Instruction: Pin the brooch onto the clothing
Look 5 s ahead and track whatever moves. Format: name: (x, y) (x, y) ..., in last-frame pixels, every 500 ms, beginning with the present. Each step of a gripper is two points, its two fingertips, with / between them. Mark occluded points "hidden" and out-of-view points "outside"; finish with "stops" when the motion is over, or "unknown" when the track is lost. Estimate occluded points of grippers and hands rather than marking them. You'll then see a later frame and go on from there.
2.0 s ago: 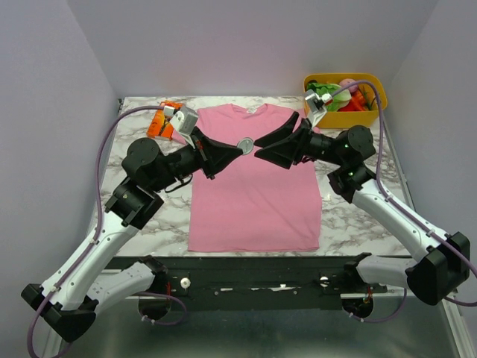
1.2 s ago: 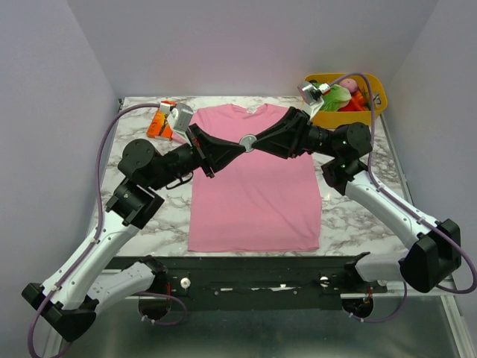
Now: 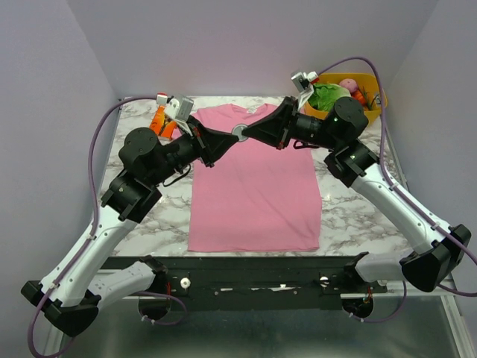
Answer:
round silver brooch: (240, 133) (238, 143) (238, 152) (240, 153) (240, 152) (240, 149) (223, 129) hidden hidden hidden hidden
robot's left gripper: (240, 137)/(240, 137) (236, 144)/(241, 147) (233, 145)/(237, 149) (236, 147)/(237, 148) (235, 148)/(239, 152) (237, 150)/(237, 150) (220, 129)/(220, 129) (216, 122)/(216, 122) (218, 122)/(218, 122) (215, 128)/(215, 128) (215, 122)/(215, 122)
robot's right gripper: (242, 130)/(242, 130) (241, 141)/(241, 141) (241, 148)/(241, 148) (242, 150)/(242, 150) (243, 149)/(243, 149) (243, 148)/(243, 146) (256, 138)/(273, 132) (259, 140)/(278, 138) (265, 139)/(283, 139) (270, 139)/(286, 141) (274, 139)/(290, 141)

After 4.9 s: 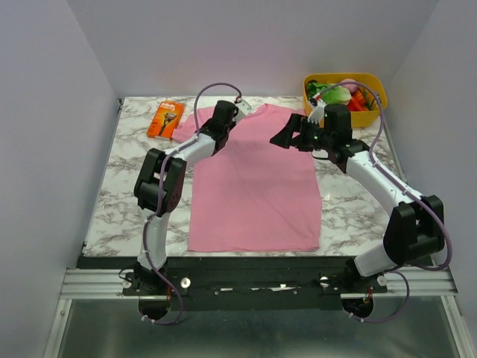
round silver brooch: hidden hidden hidden hidden (216, 135) (222, 136) (227, 135) hidden hidden hidden (234, 125)
robot's left gripper: (215, 123)/(215, 123) (213, 128)/(213, 128) (211, 133)/(211, 133) (217, 133)/(217, 133) (214, 134)/(214, 134) (222, 136)/(222, 136) (228, 136)/(228, 136) (229, 134)/(229, 134) (226, 130)/(226, 130) (229, 130)/(229, 130) (233, 127)/(233, 127)
robot's right gripper: (272, 140)/(288, 142) (278, 137)/(294, 141) (277, 139)/(293, 142) (277, 139)/(292, 143) (279, 141)/(294, 144) (279, 143)/(294, 147) (278, 143)/(293, 147) (281, 140)/(295, 143) (278, 141)/(291, 144) (265, 140)/(277, 145) (251, 132)/(260, 137)

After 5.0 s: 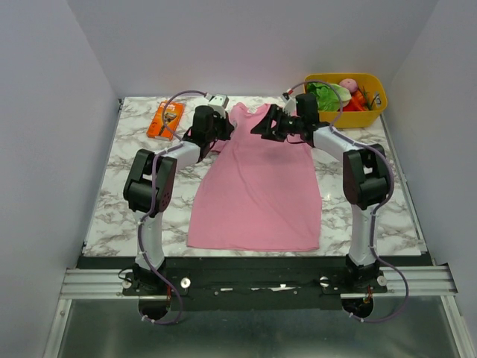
round silver brooch: (234, 125) (238, 125) (237, 125) (239, 124) (241, 122) (243, 119) (244, 120) (247, 120) (250, 123) stops
robot's left gripper: (233, 127)/(233, 127) (236, 127)/(236, 127) (236, 127)/(236, 127) (236, 125)/(236, 125) (239, 124)/(239, 124) (241, 122)/(241, 122) (240, 121)/(240, 121) (243, 120)/(243, 120) (246, 123)/(246, 123) stops
robot's right gripper: (251, 132)/(260, 137) (240, 121)/(247, 126) (241, 123)/(245, 126) (242, 124)/(246, 127) (244, 127)/(245, 128) (246, 125)/(253, 129) (259, 113)/(269, 112) (256, 126)/(261, 121) (255, 126)/(258, 119) (251, 130)/(252, 125) (252, 129)/(252, 128)

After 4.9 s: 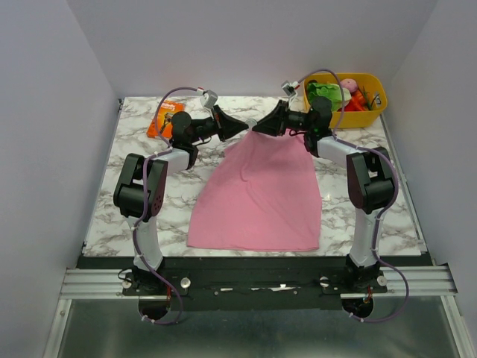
robot's right gripper: (252, 129)/(252, 127) (252, 129)/(252, 128) (250, 128)/(250, 128) (248, 134)/(248, 131) (252, 136)/(252, 130) (255, 134)/(253, 126) (255, 134)/(253, 129) (251, 131)/(250, 128) (249, 132)/(249, 130) (246, 131)/(246, 130) (244, 133)/(244, 133)

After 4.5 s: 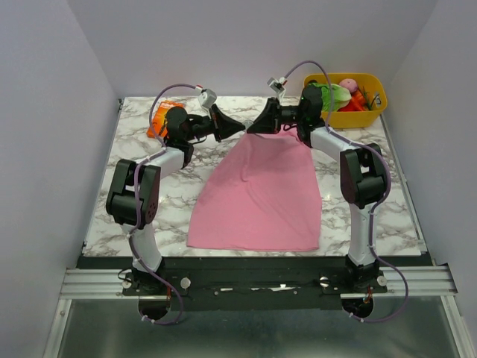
round silver brooch: (248, 126) (247, 127) (245, 129) (244, 130) (242, 130) (239, 130) (238, 130) (236, 128) (232, 128) (230, 129) (226, 125)
robot's left gripper: (245, 125)/(245, 125) (244, 128)/(244, 128) (243, 128)/(243, 128) (243, 128)/(243, 128) (241, 128)/(241, 128) (237, 130)/(237, 130) (235, 130)/(235, 130) (232, 127)/(232, 127) (231, 129)/(231, 129) (227, 131)/(227, 131) (222, 128)/(222, 128)
robot's right gripper: (246, 131)/(246, 130) (244, 133)/(244, 133) (244, 133)/(244, 133) (243, 132)/(243, 132) (242, 131)/(243, 131) (239, 133)/(239, 133) (238, 134)/(239, 134) (237, 131)/(237, 131) (239, 130)/(240, 129) (250, 120)/(254, 119) (252, 121)/(261, 117)

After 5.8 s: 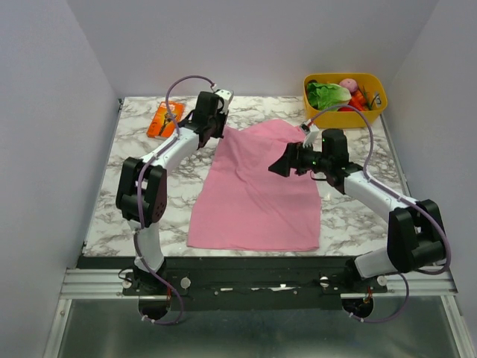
pink T-shirt: (257, 186) (257, 186) (257, 186) (257, 186) (257, 186) (257, 186) (259, 182) (259, 170) (243, 161) (222, 182) (224, 179)
robot's left gripper: (220, 129)/(220, 129) (212, 131)/(221, 134) (192, 124)/(217, 127) (181, 198)/(204, 194) (179, 228)/(200, 218) (188, 236)/(202, 230) (197, 234)/(197, 234) (196, 178)/(196, 178) (145, 102)/(145, 102) (152, 99)/(152, 99) (166, 73)/(166, 73)
robot's right gripper: (270, 167)/(284, 164) (280, 182)/(297, 181) (288, 191)/(306, 193) (300, 216)/(320, 224) (303, 231)/(323, 242) (303, 233)/(317, 241) (309, 240)/(309, 240) (314, 197)/(314, 197) (331, 137)/(331, 137) (313, 135)/(313, 135) (279, 84)/(279, 84)

